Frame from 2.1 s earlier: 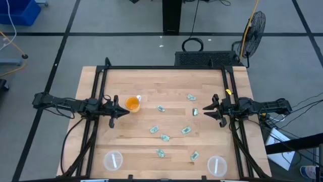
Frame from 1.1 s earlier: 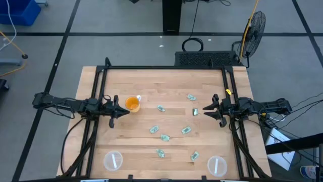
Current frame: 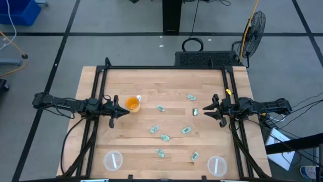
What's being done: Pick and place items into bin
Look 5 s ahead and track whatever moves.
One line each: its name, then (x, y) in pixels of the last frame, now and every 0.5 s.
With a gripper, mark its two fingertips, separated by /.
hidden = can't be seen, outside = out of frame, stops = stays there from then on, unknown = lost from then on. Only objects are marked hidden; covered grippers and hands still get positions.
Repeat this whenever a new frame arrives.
robot's left gripper: (130, 112)/(130, 113) (130, 112)/(130, 113) (130, 112)/(130, 113) (130, 111)/(130, 112) (130, 111)/(130, 112) (130, 110)/(130, 110) (130, 108)/(130, 109) (129, 103)/(129, 104) (126, 98)/(126, 99) stops
robot's right gripper: (203, 114)/(202, 111) (203, 114)/(202, 111) (203, 114)/(202, 111) (203, 114)/(202, 111) (203, 114)/(202, 111) (203, 114)/(202, 111) (203, 114)/(202, 110) (209, 107)/(208, 103) (195, 100)/(196, 95) (192, 103)/(193, 99) (192, 101)/(193, 98)

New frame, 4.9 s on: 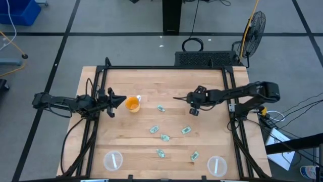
green wrapped candy: hidden hidden hidden hidden (216, 152) hidden hidden hidden hidden hidden (217, 166)
robot's left gripper: (127, 97)/(127, 98) (127, 98)/(128, 99) (128, 99)/(128, 99) (128, 100)/(128, 100) (129, 102)/(129, 102) (129, 103)/(129, 103) (129, 102)/(129, 103) (129, 102)/(129, 103) (129, 104)/(129, 105) (139, 103)/(139, 104) (156, 108)/(156, 112)
robot's right gripper: (192, 101)/(193, 98) (193, 100)/(194, 97) (194, 98)/(194, 98) (197, 110)/(197, 110) (216, 152)/(216, 152) (222, 172)/(222, 172) (220, 169)/(220, 169) (219, 169)/(219, 168) (217, 170)/(217, 169) (199, 137)/(199, 137) (196, 118)/(196, 116)

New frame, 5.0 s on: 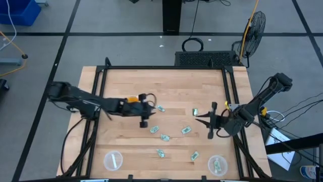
green wrapped candy: (161, 108) hidden hidden hidden hidden hidden hidden hidden hidden (115, 160) (115, 160)
robot's left gripper: (156, 108)/(156, 112) (161, 109)/(162, 114) (161, 108)/(162, 112) (161, 109)/(161, 110) (145, 129)/(145, 129) (117, 162)/(117, 162) (115, 162)/(115, 162) (115, 158)/(115, 159) (112, 160)/(113, 162) (130, 136)/(130, 136) (136, 119)/(137, 120)

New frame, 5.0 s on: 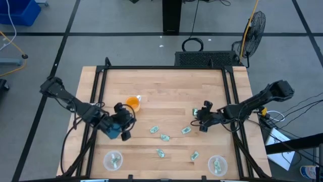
green wrapped candy: (195, 112) (195, 112) (193, 113) hidden hidden hidden (215, 167) stops
robot's left gripper: (136, 119)/(137, 120) (138, 112)/(138, 113) (138, 112)/(138, 112) (138, 112)/(139, 113) (139, 109)/(139, 110) (139, 110)/(139, 112) (140, 115)/(140, 116) (149, 130)/(149, 131) (152, 129)/(151, 135) (152, 130)/(152, 133) (149, 129)/(149, 130)
robot's right gripper: (195, 117)/(196, 113) (196, 114)/(197, 111) (194, 114)/(194, 114) (204, 144)/(204, 144) (219, 167)/(219, 167) (217, 166)/(217, 164) (220, 172)/(221, 169) (201, 145)/(200, 142) (197, 128)/(197, 124) (199, 126)/(198, 123) (197, 125)/(196, 122)

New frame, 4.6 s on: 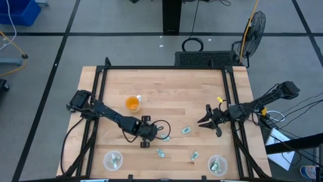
green wrapped candy: (186, 130) (186, 130) (186, 130) (186, 130) hidden hidden (187, 130) (188, 130) (188, 133) (186, 139) (197, 152)
robot's left gripper: (152, 131)/(152, 132) (146, 130)/(146, 131) (120, 156)/(120, 157) (112, 163)/(113, 164) (115, 159)/(116, 163) (123, 151)/(123, 155) (131, 140)/(131, 145) (132, 138)/(133, 142) stops
robot's right gripper: (199, 126)/(198, 123) (195, 125)/(194, 122) (189, 131)/(188, 128) (188, 131)/(187, 128) (184, 125)/(184, 123) (180, 132)/(179, 129) (188, 128)/(188, 125) (188, 128)/(189, 126) (188, 129)/(188, 128) (185, 134)/(185, 134) (194, 144)/(194, 144)

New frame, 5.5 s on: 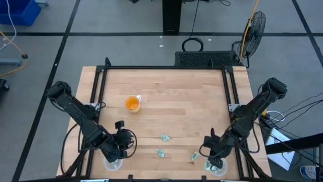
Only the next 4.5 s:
green wrapped candy: (208, 165) (215, 168) (215, 166) (215, 165) (216, 165) (217, 165) stops
robot's left gripper: (134, 136)/(134, 141) (134, 136)/(134, 141) (136, 139)/(136, 143) (137, 140)/(137, 144) (140, 135)/(140, 140) (144, 126)/(144, 131) (150, 127)/(150, 132) (156, 131)/(156, 135) (160, 135)/(160, 139) (161, 134)/(162, 138)
robot's right gripper: (209, 160)/(209, 160) (219, 164)/(219, 164) (220, 161)/(220, 161) (220, 161)/(221, 160) (217, 167)/(217, 165) (216, 168)/(216, 166) (202, 161)/(201, 158) (189, 143)/(189, 140) (184, 134)/(184, 132) (181, 130)/(181, 128)

